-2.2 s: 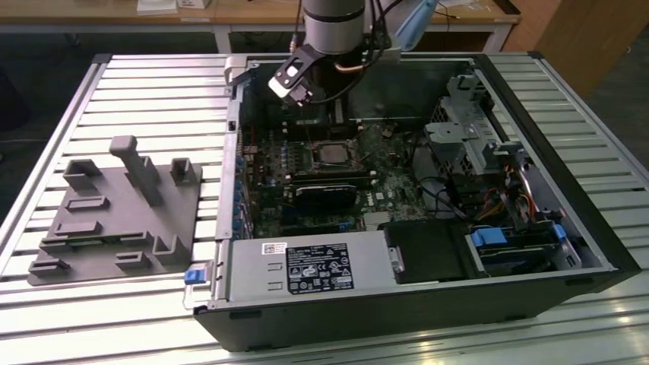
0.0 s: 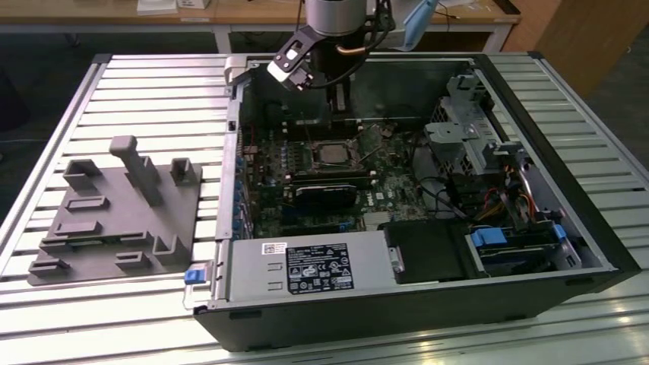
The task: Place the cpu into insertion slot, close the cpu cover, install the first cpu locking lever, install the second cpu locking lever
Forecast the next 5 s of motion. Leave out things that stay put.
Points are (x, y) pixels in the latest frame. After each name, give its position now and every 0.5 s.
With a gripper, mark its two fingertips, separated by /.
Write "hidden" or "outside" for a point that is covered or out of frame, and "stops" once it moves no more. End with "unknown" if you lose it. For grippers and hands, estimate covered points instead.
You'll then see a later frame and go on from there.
gripper: (338, 133)/(338, 132) (338, 132)/(338, 132) (338, 132)/(338, 132) (343, 132)/(343, 132) (350, 131)/(350, 131) (360, 131)/(360, 131) (370, 131)/(370, 130) (381, 130)/(381, 130) (390, 130)/(390, 130) stops

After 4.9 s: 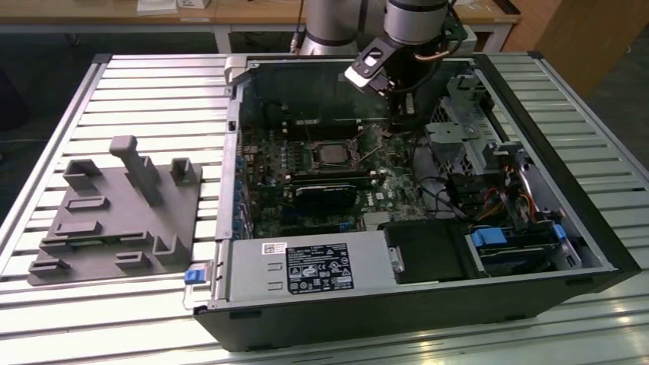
metal CPU socket cover: (369, 142) (369, 142) (369, 142) (369, 142) (369, 142) (368, 142) (367, 141) (364, 140) (361, 139) (358, 138) (352, 141)
gripper: (391, 135)/(391, 134) (391, 137)/(391, 137) (390, 140)/(390, 140) (390, 140)/(390, 140) (389, 141)/(389, 140) (384, 141)/(384, 141) (381, 141)/(381, 141) (381, 141)/(381, 141) (376, 141)/(376, 141) (372, 142)/(371, 141) (366, 142)/(366, 142)

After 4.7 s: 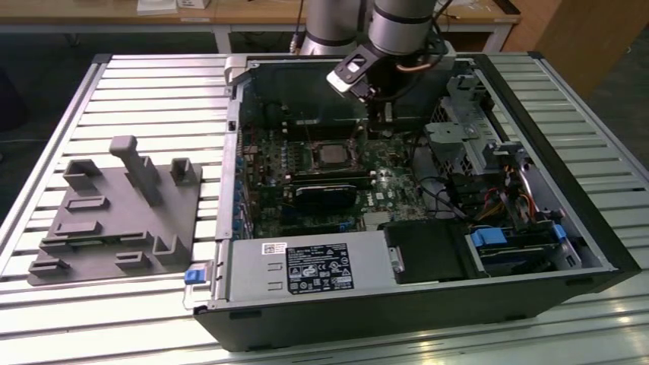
metal CPU socket cover: (357, 138) (349, 143) (341, 148) (335, 152) stops
gripper: (369, 142)/(369, 142) (364, 142)/(364, 142) (359, 142)/(359, 142) (357, 142)/(357, 142) (353, 143)/(353, 142) (349, 144)/(349, 144) (345, 145)/(345, 145) (341, 146)/(341, 146) stops

